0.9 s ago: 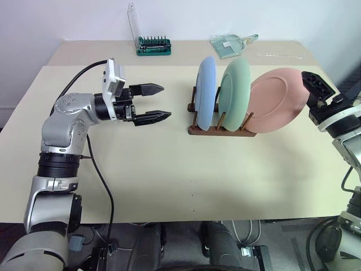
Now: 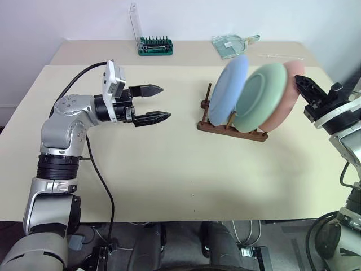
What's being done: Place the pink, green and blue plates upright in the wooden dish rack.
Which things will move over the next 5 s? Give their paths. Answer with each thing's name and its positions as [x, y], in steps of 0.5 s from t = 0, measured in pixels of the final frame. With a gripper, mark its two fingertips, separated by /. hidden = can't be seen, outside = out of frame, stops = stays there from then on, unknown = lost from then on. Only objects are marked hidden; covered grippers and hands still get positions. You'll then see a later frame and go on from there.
green plate: [259, 98] [252, 97] stops
blue plate: [228, 91] [233, 95] [233, 95] [233, 95] [233, 95] [233, 95] [233, 95] [234, 95] [234, 94] [233, 94] [227, 92]
right gripper: [294, 76]/[297, 76] [290, 77]/[293, 77] [277, 88]/[281, 88] [268, 95]/[276, 93] [275, 84]/[292, 81] [270, 88]/[282, 86] [251, 117]/[258, 114] [247, 118]/[253, 116] [243, 120]/[247, 118] [239, 119]/[242, 117] [230, 106]/[233, 104]

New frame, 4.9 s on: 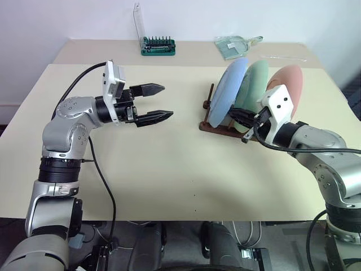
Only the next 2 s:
blue plate: [228, 92] [222, 91] [222, 91] [219, 90] [218, 90]
left gripper: [165, 88]/[173, 112] [164, 90]/[173, 115] [164, 89]/[172, 114] [151, 99]/[162, 124] [142, 105]/[155, 130]
right gripper: [228, 112]/[231, 110] [239, 83]/[243, 81] [339, 38]/[343, 34] [259, 100]/[258, 78] [230, 129]/[227, 98]

